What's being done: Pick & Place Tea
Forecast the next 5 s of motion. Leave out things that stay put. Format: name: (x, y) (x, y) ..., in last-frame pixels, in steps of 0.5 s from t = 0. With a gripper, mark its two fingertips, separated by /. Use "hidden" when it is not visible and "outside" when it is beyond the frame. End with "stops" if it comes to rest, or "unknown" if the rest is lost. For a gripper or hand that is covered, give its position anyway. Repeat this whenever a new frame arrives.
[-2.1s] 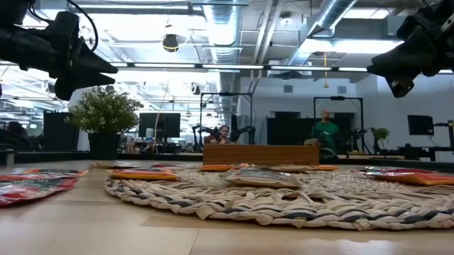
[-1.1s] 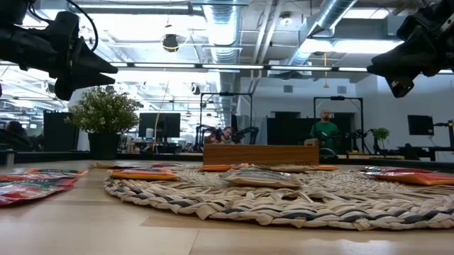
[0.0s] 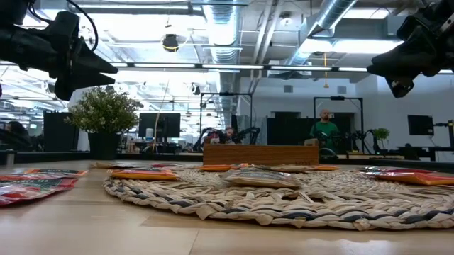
robot's right gripper: (372, 64)/(368, 70) (370, 64)/(366, 70) (362, 20)/(359, 29) (356, 25)/(356, 31) (377, 60)/(378, 62) (392, 69)/(393, 71) (421, 85)/(427, 87) (405, 100)/(413, 102) (400, 127)/(408, 126) (388, 154)/(401, 151) (392, 168)/(402, 164)

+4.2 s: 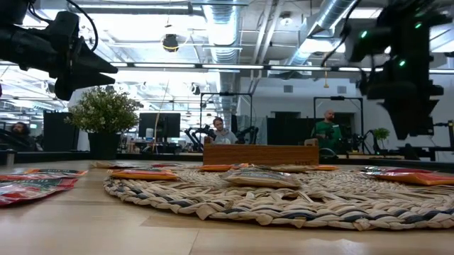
tan tea packet: (379, 169) (379, 169) (379, 169) (379, 169) (379, 169) (379, 169) (379, 169) (379, 167) (366, 150) (347, 125) (306, 89)
robot's right gripper: (402, 140)/(414, 137) (384, 160)/(396, 158) (395, 173)/(405, 167) (391, 173)/(401, 169) (381, 174)/(392, 171) (374, 174)/(387, 172) (376, 173)/(383, 172) (380, 173)/(382, 172) (379, 164)/(379, 163) (346, 125)/(346, 125) (303, 87)/(303, 87)

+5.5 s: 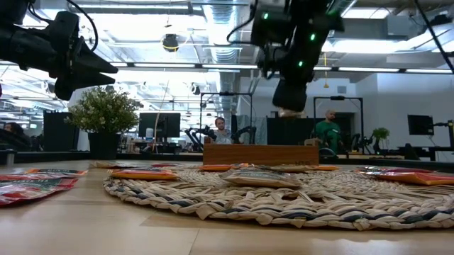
tan tea packet: (291, 113) (294, 125) (295, 133) (295, 137) (287, 140) (288, 142) (293, 144) (290, 145) stops
robot's right gripper: (287, 100)/(287, 100) (291, 115)/(291, 115) (290, 119)/(290, 119) (292, 123)/(292, 123) (281, 122)/(281, 122) (284, 128)/(284, 128) (289, 129)/(289, 129) (284, 133)/(284, 133) (283, 133)/(284, 132) (285, 132)/(285, 126) (313, 96)/(313, 92)

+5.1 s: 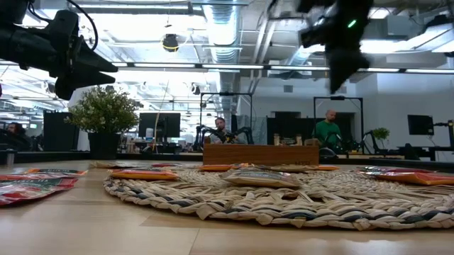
robot's right gripper: (334, 93)/(334, 90) (420, 66)/(416, 69) outside outside outside outside outside outside outside outside outside

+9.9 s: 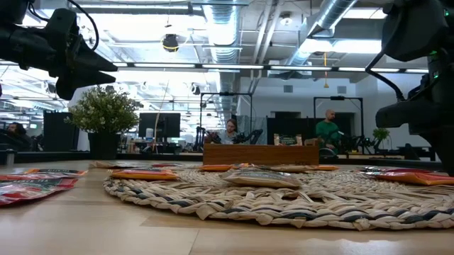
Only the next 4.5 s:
tan tea packet: hidden hidden hidden (435, 125) (335, 92) (291, 110) (293, 122) (296, 128) (292, 133) (292, 135)
robot's right gripper: outside outside outside (426, 120)/(426, 120) (328, 84)/(328, 84) (291, 99)/(291, 99) (290, 109)/(290, 109) (296, 116)/(296, 116) (293, 119)/(293, 119) (293, 118)/(293, 118)

